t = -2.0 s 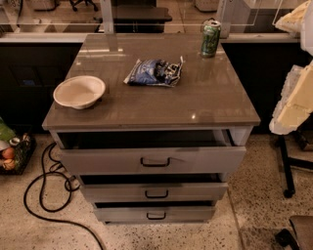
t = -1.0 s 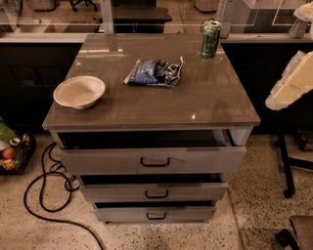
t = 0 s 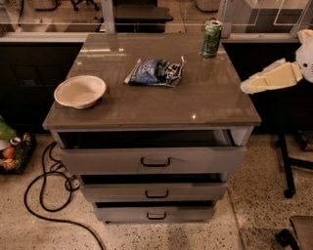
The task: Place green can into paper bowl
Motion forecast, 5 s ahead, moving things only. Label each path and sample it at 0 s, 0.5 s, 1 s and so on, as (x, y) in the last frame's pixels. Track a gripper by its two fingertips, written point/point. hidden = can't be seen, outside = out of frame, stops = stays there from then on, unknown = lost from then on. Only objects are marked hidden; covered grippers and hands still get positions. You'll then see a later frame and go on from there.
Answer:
robot gripper: (243, 87)/(300, 34) (236, 72)/(297, 26) (234, 62)/(300, 17) (229, 51)/(292, 14) (223, 41)/(283, 10) (217, 35)/(272, 12) (211, 33)/(262, 16) (202, 37)/(248, 24) (198, 39)/(242, 25) (194, 41)/(235, 27) (191, 42)/(231, 28)

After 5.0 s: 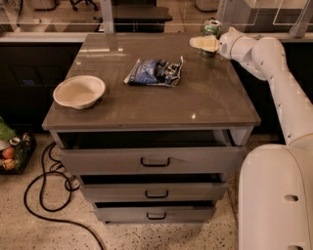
green can: (211, 38) (209, 38) (204, 39) (204, 39) (204, 36) (204, 31) (205, 23) (200, 19) (189, 18) (173, 21) (156, 25)
robot gripper: (191, 42)/(231, 28) (191, 39)/(221, 28) (194, 36)/(213, 30) (193, 36)/(212, 30) (194, 33)/(212, 28) (194, 29)/(213, 23) (195, 21)/(214, 15) (189, 17)/(210, 10) (178, 16)/(200, 6) (161, 20)/(184, 10) (144, 24)/(167, 13)

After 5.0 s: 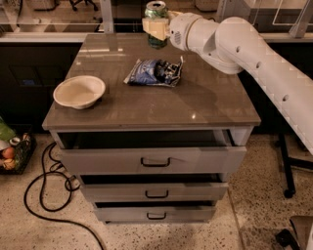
green can: (156, 25) (144, 28) (140, 28) (126, 30) (115, 37) (104, 48) (91, 59) (83, 66) (79, 70) (77, 73) (79, 75)
robot gripper: (144, 24)/(167, 13) (132, 27)/(155, 17) (127, 27)/(151, 17) (112, 29)/(136, 17) (100, 36)/(125, 24) (88, 47)/(114, 34) (75, 60)/(100, 45) (67, 67)/(92, 52) (63, 70)/(88, 55) (61, 73)/(86, 59) (64, 75)/(89, 61)

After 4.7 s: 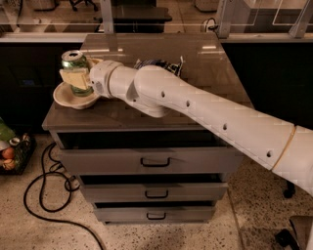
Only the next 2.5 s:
green can: (78, 73) (80, 76) (81, 77) (80, 79) stops
robot gripper: (62, 74)/(87, 60) (65, 76)/(90, 62) (66, 77)/(90, 64) (65, 78)/(90, 65) (65, 78)/(89, 65) (57, 84)/(94, 62)

